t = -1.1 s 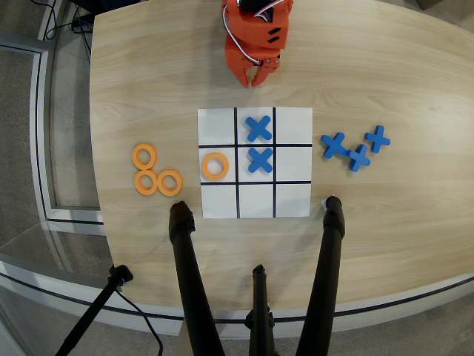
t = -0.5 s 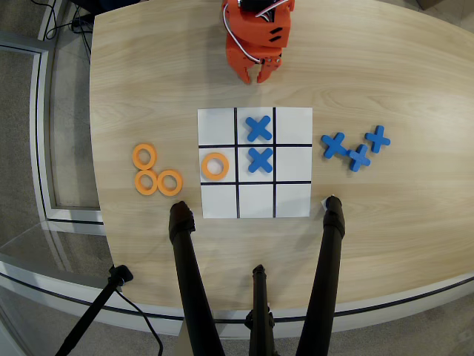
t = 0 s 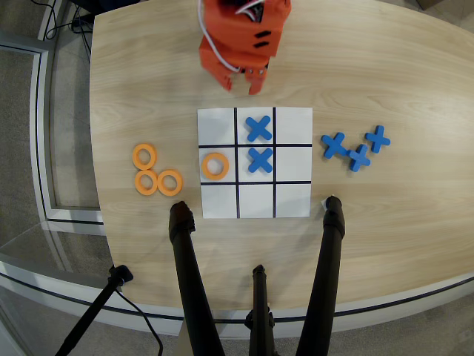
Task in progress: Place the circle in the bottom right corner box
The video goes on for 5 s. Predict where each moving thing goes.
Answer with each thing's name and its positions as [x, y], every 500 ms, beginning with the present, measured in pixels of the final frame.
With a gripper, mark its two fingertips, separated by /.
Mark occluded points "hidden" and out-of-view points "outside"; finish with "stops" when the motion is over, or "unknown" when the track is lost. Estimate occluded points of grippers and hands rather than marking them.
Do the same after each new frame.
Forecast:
orange ring: [170, 182] [170, 182] hidden hidden hidden [168, 154] [166, 138] hidden hidden hidden hidden
gripper: [242, 95]/[229, 92] [193, 166]/[182, 160] [181, 185]/[171, 179] [180, 193]/[169, 185] [183, 194]/[172, 187] [179, 171]/[170, 162] [178, 133]/[169, 122] [174, 123]/[172, 121] [183, 132]/[181, 130] [240, 138]/[237, 137] [236, 135]/[234, 134]

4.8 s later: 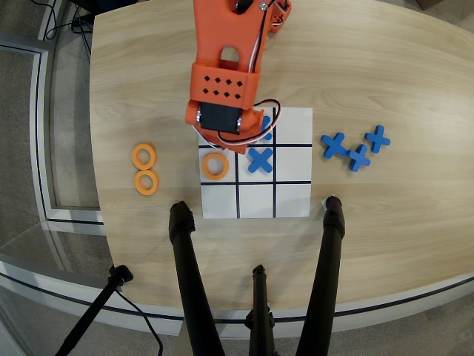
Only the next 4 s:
gripper: [238, 135]/[235, 134] [234, 134]/[232, 133] [233, 132]/[231, 131] [231, 137]/[228, 136] [227, 141]/[222, 139] [245, 105]/[239, 103] [253, 88]/[248, 87] [193, 48]/[192, 46] [187, 19]/[188, 17]

